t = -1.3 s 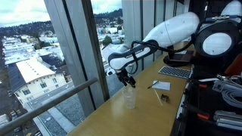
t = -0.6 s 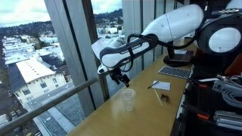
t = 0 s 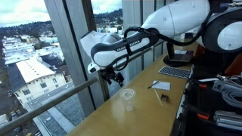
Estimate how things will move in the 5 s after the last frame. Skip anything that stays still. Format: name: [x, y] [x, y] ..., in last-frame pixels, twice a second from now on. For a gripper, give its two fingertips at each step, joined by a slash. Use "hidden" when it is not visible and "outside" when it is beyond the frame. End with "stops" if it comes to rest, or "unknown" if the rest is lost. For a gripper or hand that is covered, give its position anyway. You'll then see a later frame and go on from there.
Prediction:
clear plastic cup with lid: [129, 100] [129, 100] [129, 100] [129, 100] [130, 99] [133, 98] [135, 97] [138, 97] [143, 96] [146, 94] [146, 93]
gripper: [111, 83]/[122, 85] [105, 94]/[116, 96] [103, 98]/[116, 99] [106, 99]/[118, 100] [112, 100]/[123, 101] [117, 100]/[128, 100] [126, 102]/[136, 103] [132, 104]/[142, 105] [136, 101]/[146, 103] [132, 98]/[143, 100] [121, 101]/[133, 104]

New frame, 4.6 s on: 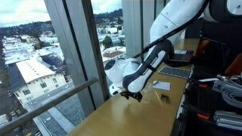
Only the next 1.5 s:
gripper: [129, 98]/[139, 100] [120, 101]/[132, 104] [125, 99]/[139, 101] [152, 94]/[167, 95]

